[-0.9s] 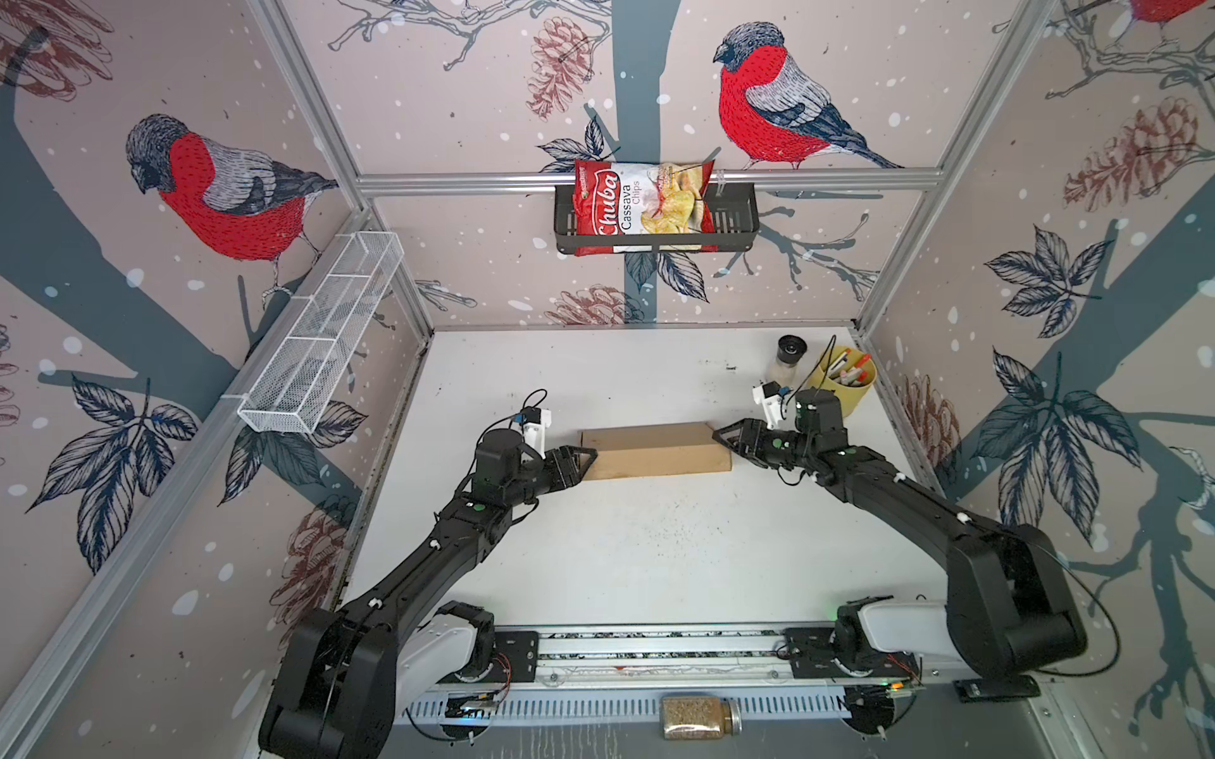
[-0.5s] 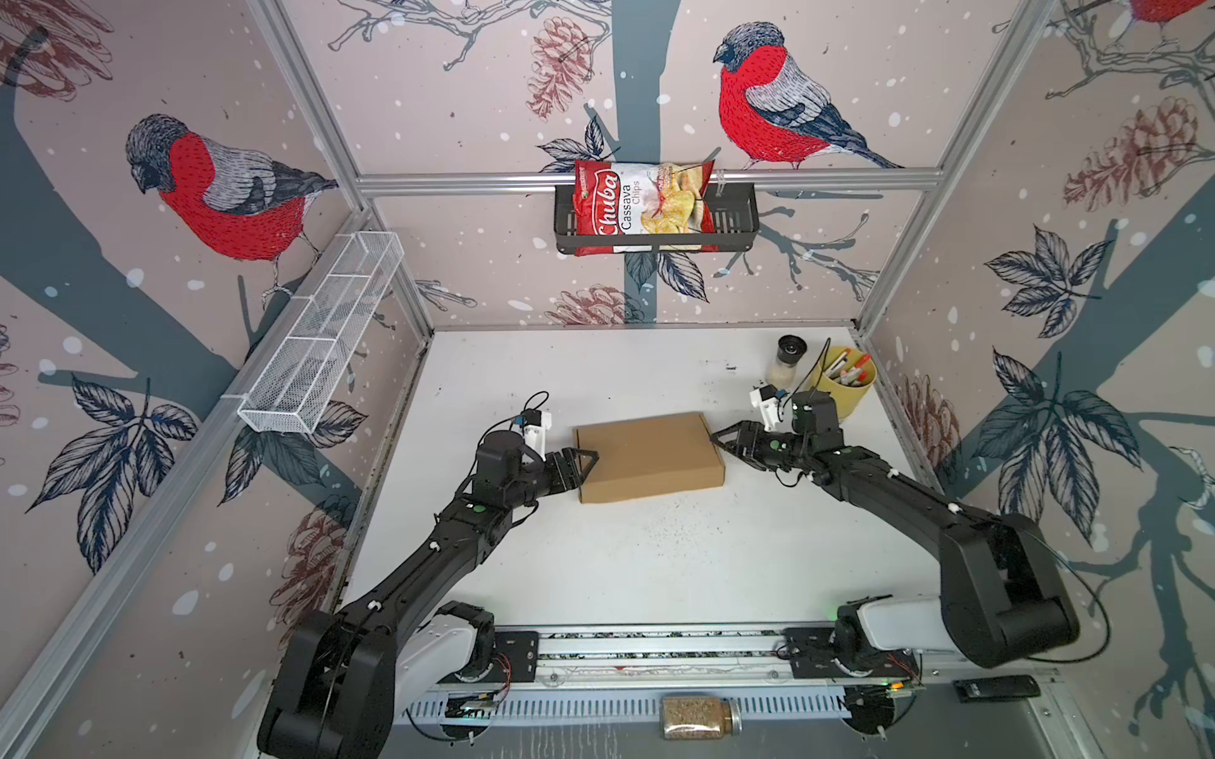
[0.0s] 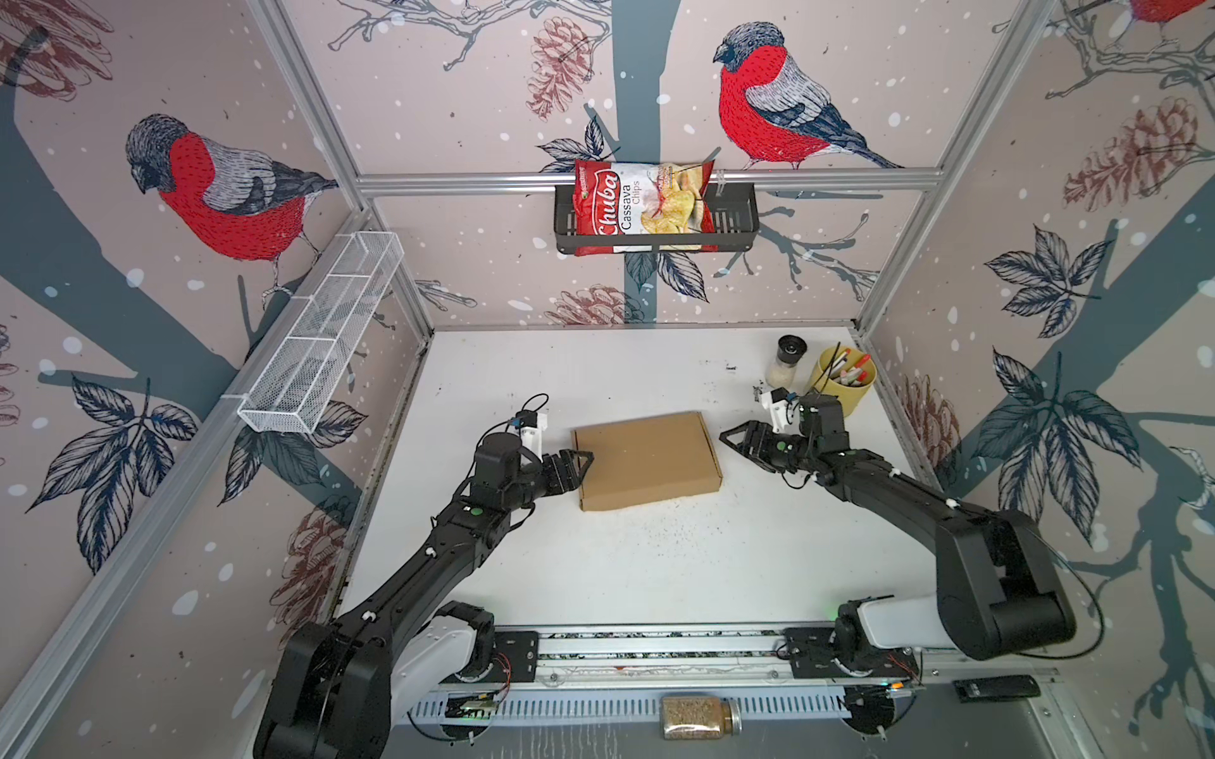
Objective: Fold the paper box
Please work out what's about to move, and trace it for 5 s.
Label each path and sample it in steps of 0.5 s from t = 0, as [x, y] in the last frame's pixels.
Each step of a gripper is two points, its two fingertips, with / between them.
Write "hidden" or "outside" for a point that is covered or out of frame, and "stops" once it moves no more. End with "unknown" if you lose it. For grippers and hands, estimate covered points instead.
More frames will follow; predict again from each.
robot's left gripper: [567, 460]/[592, 456] [565, 480]/[592, 473] [581, 455]/[604, 446] [571, 431]/[595, 422] [509, 413]/[547, 410] [447, 445]/[489, 432] [462, 444]/[504, 436] [454, 433]/[501, 420] stops
robot's right gripper: [721, 437]/[737, 447] [720, 457]/[739, 467] [695, 431]/[710, 441] [707, 412]/[723, 422] [775, 392]/[810, 398] [841, 420]/[879, 440] [814, 430]/[857, 443] [810, 418]/[857, 429] stops

